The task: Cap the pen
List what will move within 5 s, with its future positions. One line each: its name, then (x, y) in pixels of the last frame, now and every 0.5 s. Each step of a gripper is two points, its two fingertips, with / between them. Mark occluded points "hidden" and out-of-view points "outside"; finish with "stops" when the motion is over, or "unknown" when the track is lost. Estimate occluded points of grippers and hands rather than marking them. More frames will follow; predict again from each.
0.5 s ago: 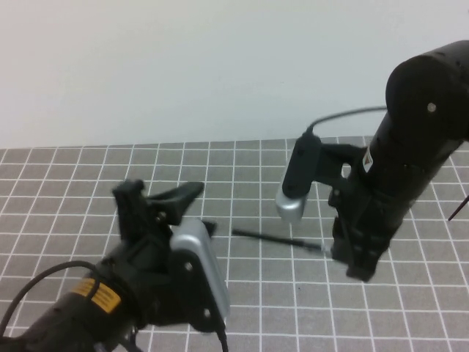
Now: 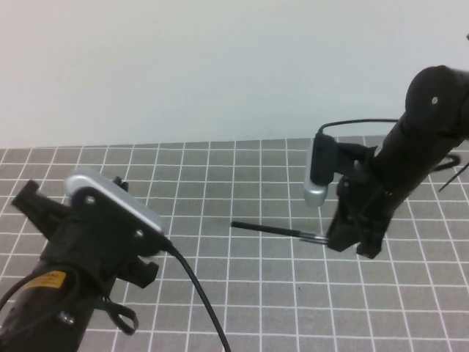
black pen with cap: (283, 232) (288, 245) (294, 258) (297, 265) stops
left gripper: (123, 180)/(150, 220) (111, 183)/(140, 204) (99, 185)/(130, 188) (88, 188)/(124, 179) (78, 189)/(122, 180) (68, 191)/(120, 181) (62, 192)/(119, 182) outside outside outside outside
right gripper: (368, 255)/(336, 247) (375, 252)/(351, 242) (381, 248)/(367, 236) (385, 246)/(377, 233) outside outside outside outside outside outside outside

